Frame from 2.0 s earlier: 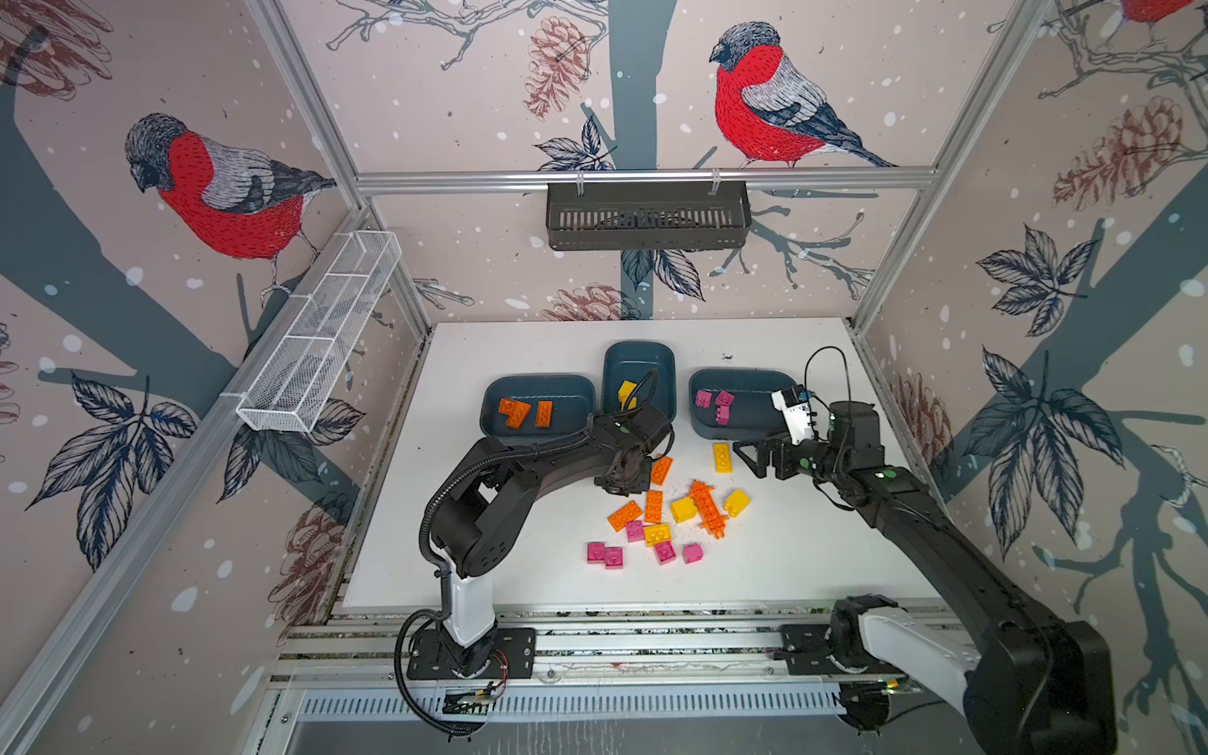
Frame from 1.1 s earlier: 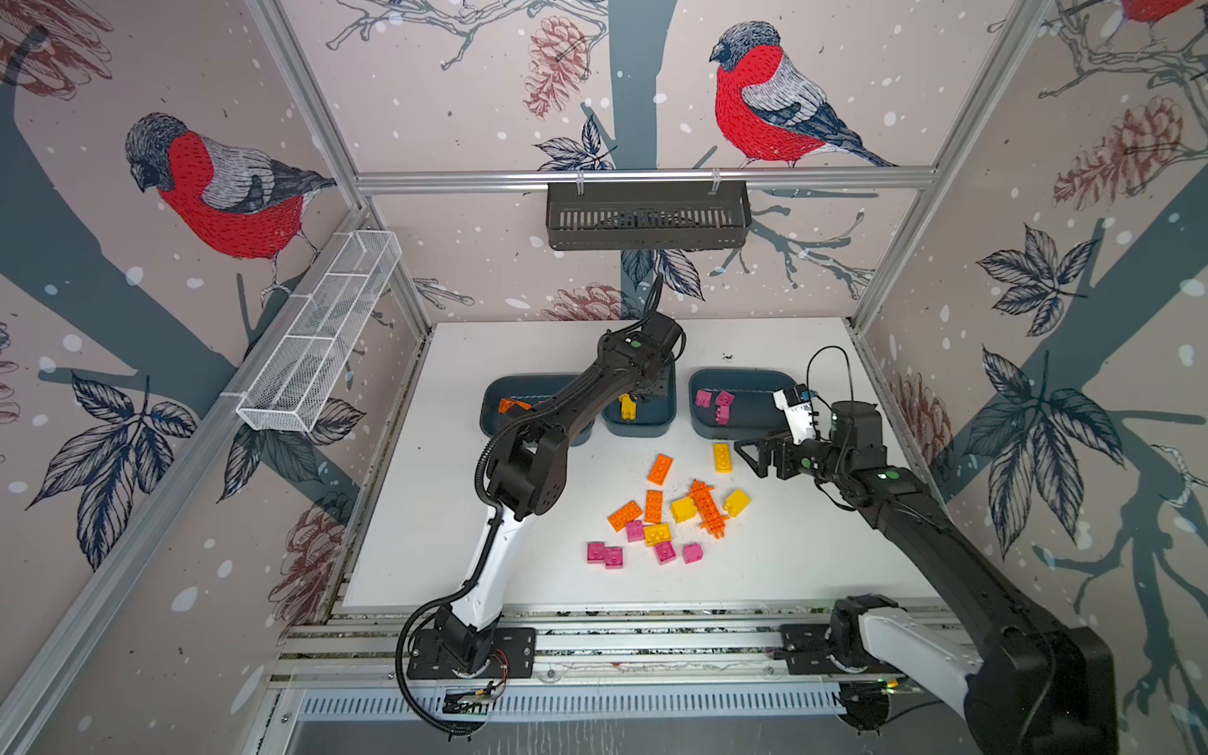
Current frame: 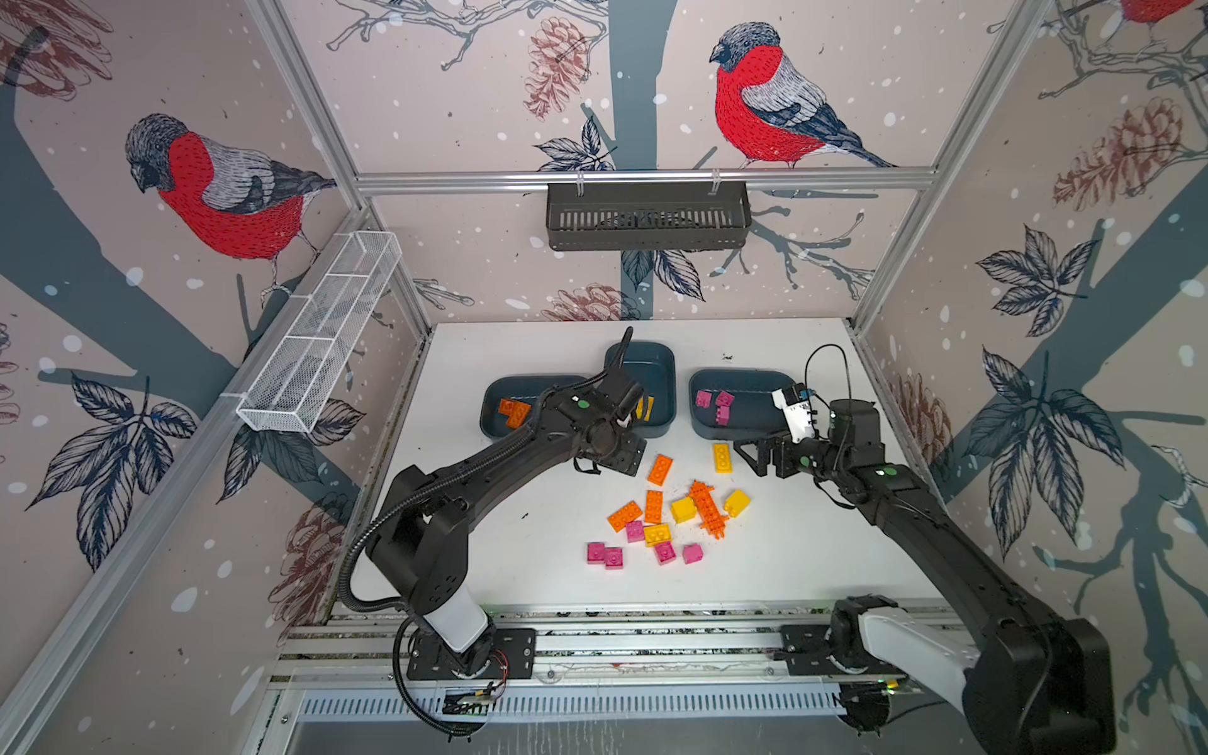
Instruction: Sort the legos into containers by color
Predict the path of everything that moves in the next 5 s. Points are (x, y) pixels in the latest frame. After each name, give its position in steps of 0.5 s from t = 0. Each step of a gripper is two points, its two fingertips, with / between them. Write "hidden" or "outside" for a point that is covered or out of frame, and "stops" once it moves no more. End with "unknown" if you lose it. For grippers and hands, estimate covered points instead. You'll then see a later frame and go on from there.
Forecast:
orange lego brick: (625, 515) (625, 515) hidden (621, 517) (621, 517) hidden hidden hidden hidden (528, 423) (528, 425)
robot's left gripper: (599, 450)/(635, 462) (603, 500)/(628, 521) (612, 512)/(628, 531) (618, 499)/(633, 518) (612, 505)/(625, 524) (621, 509)/(628, 519) (643, 453)/(652, 463) (658, 397)/(669, 403) (570, 400)/(583, 402) (527, 412)/(540, 413) (508, 407)/(544, 409)

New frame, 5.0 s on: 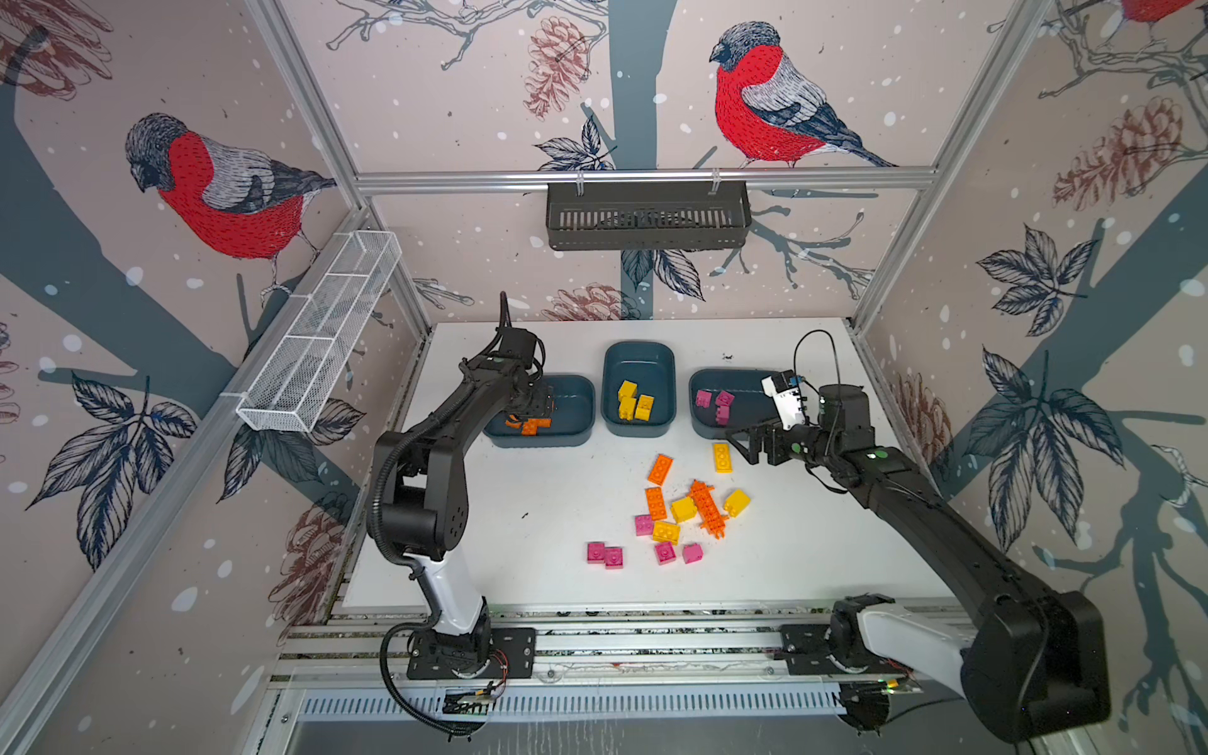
robot's left gripper: (508, 407)/(543, 409) (550, 468)/(587, 468) (576, 536)/(611, 535) (561, 576)/(590, 576) (575, 560)/(607, 559) (582, 550)/(612, 549) (572, 549)/(602, 549) (575, 551)/(601, 551) (582, 545)/(597, 546) (645, 447)/(659, 449) (709, 404)/(722, 406)

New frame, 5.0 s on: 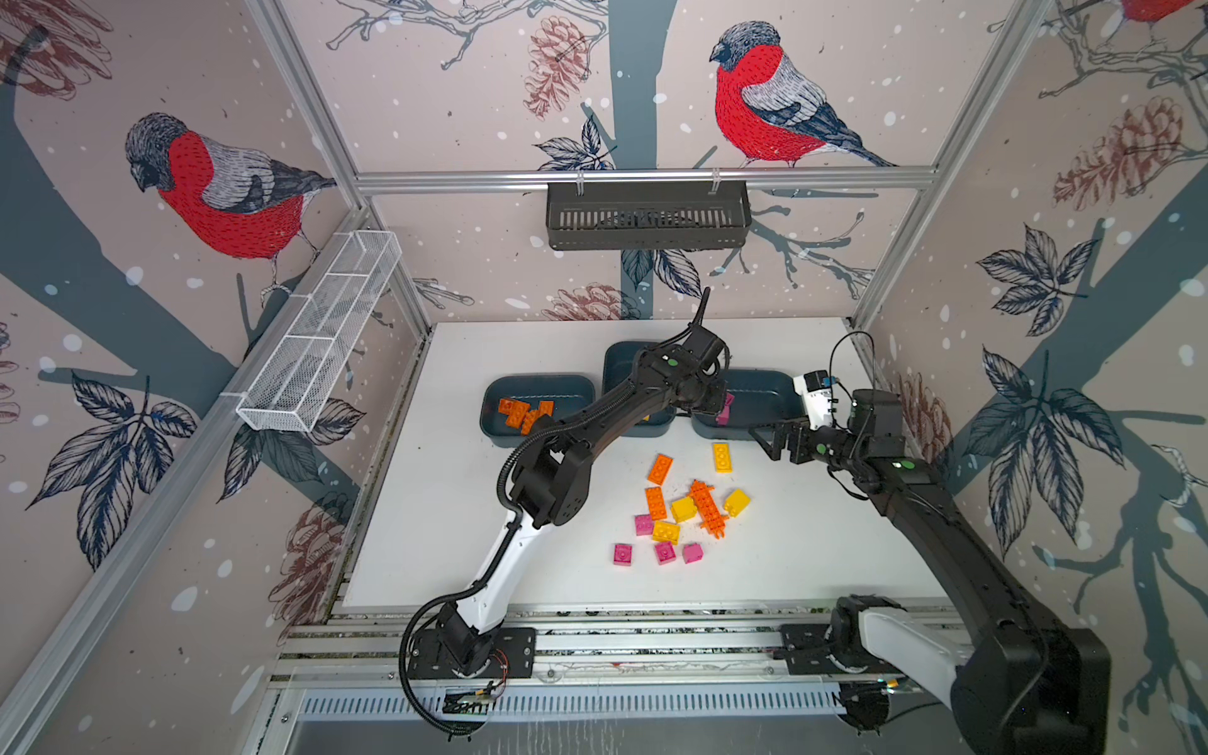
pink lego brick: (623, 555) (623, 555) (623, 555) (623, 555) hidden hidden hidden hidden (706, 408) hidden (706, 408)
robot's left gripper: (710, 404)/(723, 406) (681, 419)/(713, 426) (617, 509)/(653, 514) (604, 550)/(638, 555) (622, 545)/(638, 548) (682, 431)/(697, 433) (704, 401)/(726, 405) (671, 399)/(714, 408) (591, 437)/(633, 439) (550, 455)/(590, 451) (545, 456)/(585, 453)
robot's right gripper: (750, 428)/(782, 422) (752, 431)/(785, 425) (741, 444)/(772, 436) (729, 453)/(760, 443) (730, 455)/(761, 445) (739, 446)/(771, 437) (747, 441)/(781, 434) (736, 446)/(768, 437) (692, 448)/(727, 450) (654, 449)/(689, 458) (645, 466)/(671, 471)

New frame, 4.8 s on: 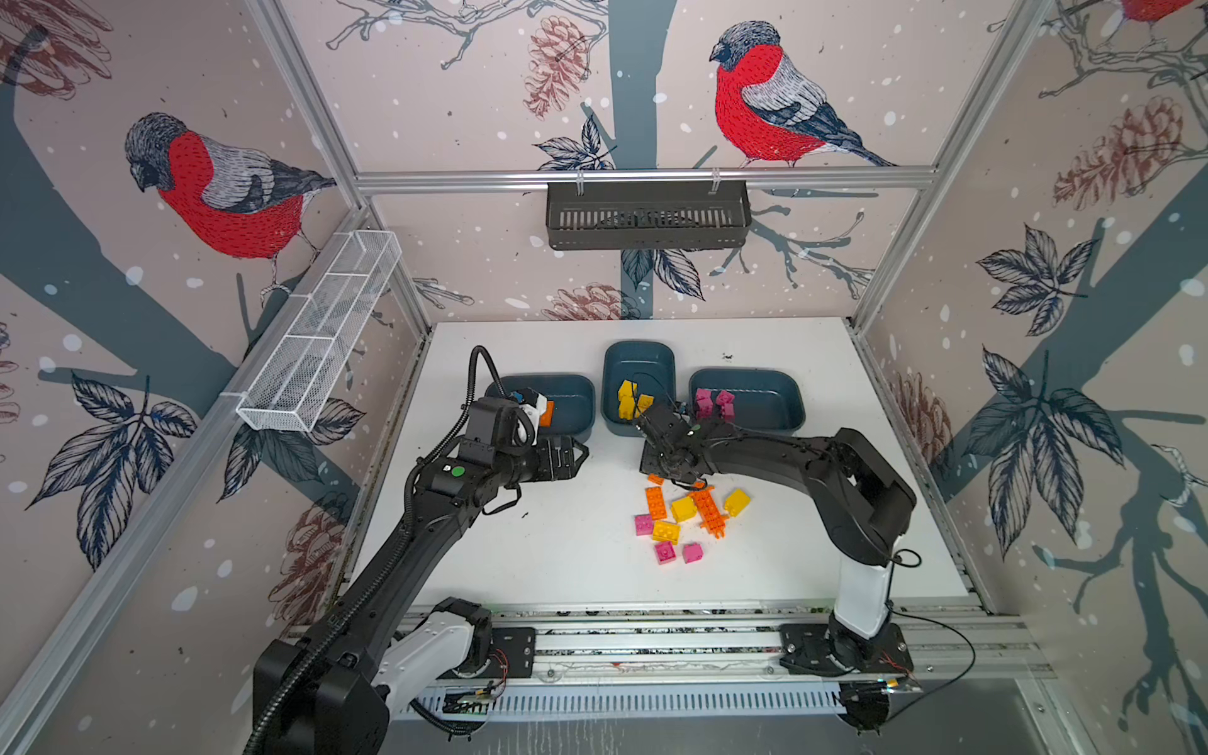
orange lego brick: (655, 502) (655, 502) (655, 502) (655, 502) (655, 502) (655, 502) hidden hidden hidden (576, 417) (577, 417)
orange lego brick: (659, 470) hidden hidden (561, 417) stops
robot's left gripper: (547, 455)/(587, 452) (534, 459)/(574, 452) (518, 452)/(556, 442) (511, 447)/(548, 435) (514, 441)/(550, 429) (524, 445)/(556, 430) (528, 459)/(559, 445) (528, 456)/(559, 442) (523, 451)/(554, 436) stops
robot's right gripper: (647, 462)/(675, 468) (650, 465)/(662, 467) (599, 425)/(613, 426) (552, 403)/(566, 402) (556, 395)/(589, 393) (625, 463)/(660, 462) (644, 502)/(667, 501) (648, 504)/(663, 502) (594, 427)/(609, 426) (559, 406)/(582, 405) (584, 408)/(617, 408)

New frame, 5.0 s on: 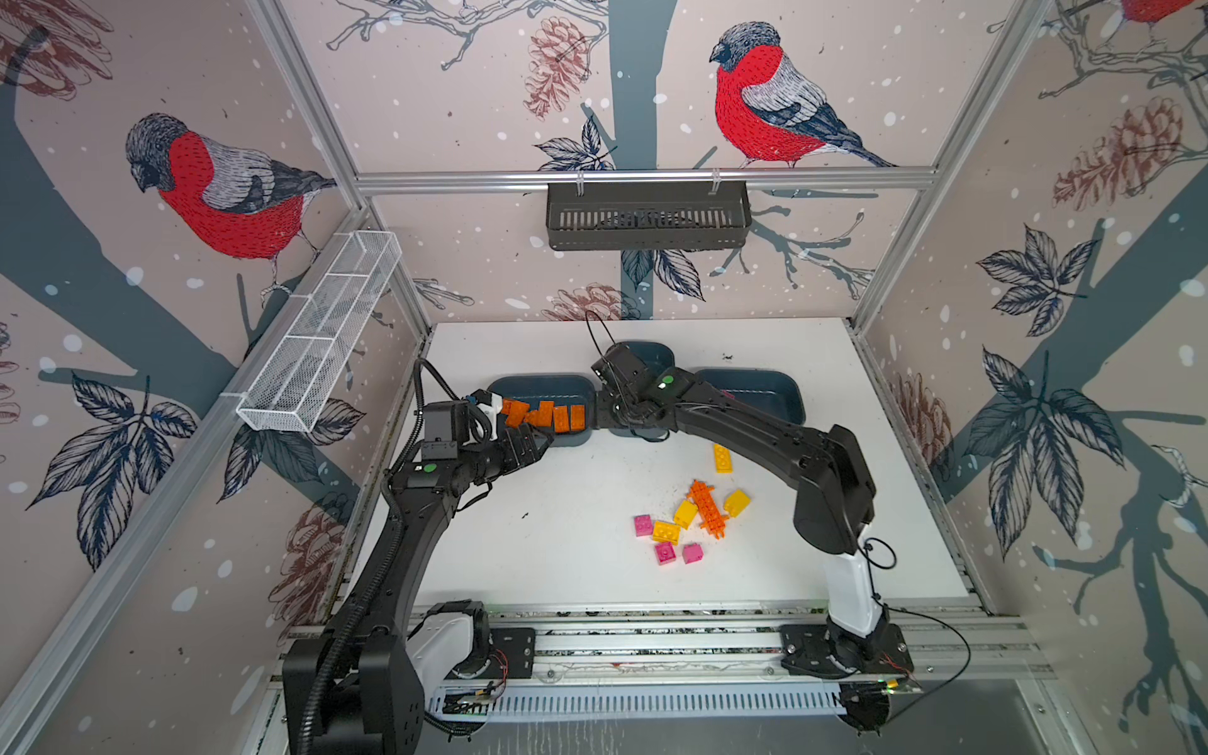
pink lego brick: (644, 525) (644, 525) hidden hidden hidden hidden (755, 411) hidden (757, 411) stops
robot's left gripper: (519, 453)/(551, 438) (528, 459)/(558, 443) (530, 464)/(559, 449) (530, 468)/(559, 453) (538, 458)/(564, 443) (558, 441)/(581, 427) (558, 436)/(581, 422) (557, 443)/(581, 430) (558, 451)/(582, 438) (557, 457)/(581, 447) (554, 462)/(579, 453)
robot's right gripper: (588, 413)/(623, 413) (626, 500)/(659, 500) (626, 526)/(649, 523) (633, 528)/(648, 525) (685, 433)/(700, 433) (739, 401)/(753, 403) (730, 400)/(757, 403) (677, 471)/(712, 472) (663, 518)/(697, 530) (647, 532)/(674, 541) (652, 524)/(666, 527)

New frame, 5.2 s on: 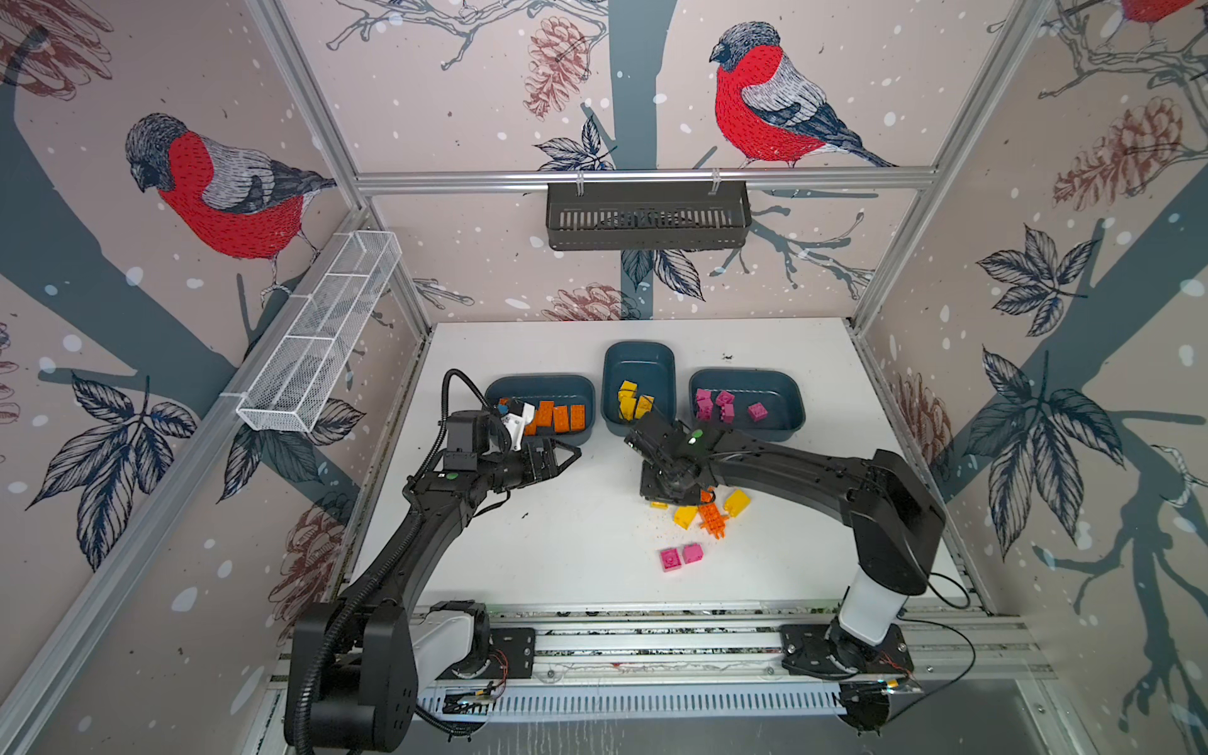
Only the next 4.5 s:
yellow lego brick: (661, 496) hidden hidden (634, 366) stops
robot's right gripper: (651, 491)/(666, 494) (659, 380)/(673, 382) (636, 360)/(649, 361) (623, 359)/(647, 362) (647, 410)/(678, 414) (670, 492)/(703, 507) (664, 509)/(687, 519) (671, 498)/(687, 502) (658, 418)/(674, 421) (647, 370)/(660, 372)

